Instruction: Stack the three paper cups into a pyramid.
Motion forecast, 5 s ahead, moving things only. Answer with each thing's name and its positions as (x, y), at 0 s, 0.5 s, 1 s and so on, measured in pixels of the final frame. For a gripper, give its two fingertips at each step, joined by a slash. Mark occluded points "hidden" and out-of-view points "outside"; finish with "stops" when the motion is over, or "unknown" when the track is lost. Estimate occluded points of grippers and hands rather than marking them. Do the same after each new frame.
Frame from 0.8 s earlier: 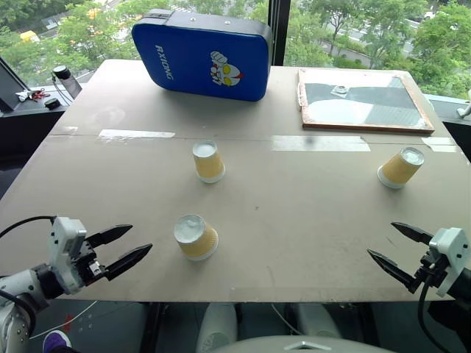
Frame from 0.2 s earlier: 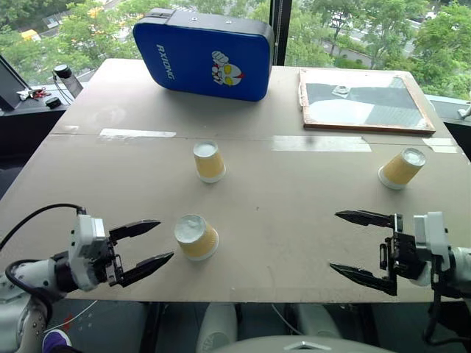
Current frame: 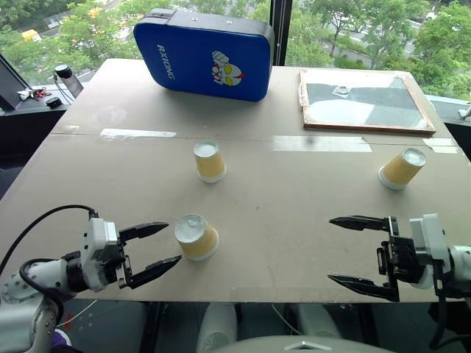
yellow paper cup: (197, 238) (200, 235) (262, 179) (284, 175) (285, 182) (280, 186) (277, 189) (275, 189) (277, 189) (280, 189) (281, 188)
yellow paper cup: (209, 162) (209, 162) (213, 162) (213, 162) (212, 162) (212, 161) (214, 161) (213, 162) (228, 175) (244, 187) (249, 189)
left gripper: (169, 224)/(182, 256) (190, 221)/(211, 240) (257, 168)/(275, 183) (282, 164)/(298, 178) (279, 165)/(297, 181) (246, 165)/(267, 183) (201, 163)/(225, 177) (199, 150)/(219, 160) (221, 160)/(235, 172) (239, 171)/(251, 186) (242, 170)/(256, 191)
right gripper: (329, 221)/(327, 276) (330, 224)/(327, 278) (357, 210)/(335, 248) (367, 210)/(338, 243) (368, 213)/(338, 245) (362, 208)/(333, 242) (352, 201)/(326, 236) (350, 205)/(325, 239) (351, 208)/(325, 242) (354, 212)/(326, 244) (358, 209)/(329, 240)

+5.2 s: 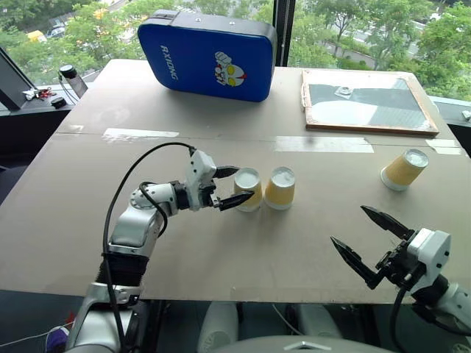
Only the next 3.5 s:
yellow paper cup: (405, 170) (407, 171) (402, 168) (378, 148) (274, 150) (266, 160) stops
left gripper: (240, 168)/(255, 193) (216, 188)/(227, 217) (235, 185)/(246, 226) (212, 174)/(227, 204) (149, 201)/(159, 232) (145, 204)/(154, 237) (141, 196)/(149, 229) (151, 189)/(157, 220)
right gripper: (361, 206)/(330, 236) (439, 155)/(394, 165) (419, 152)/(394, 157) (397, 135)/(373, 141) (287, 125)/(270, 147) (274, 136)/(259, 160) (274, 134)/(258, 171) (308, 127)/(292, 171)

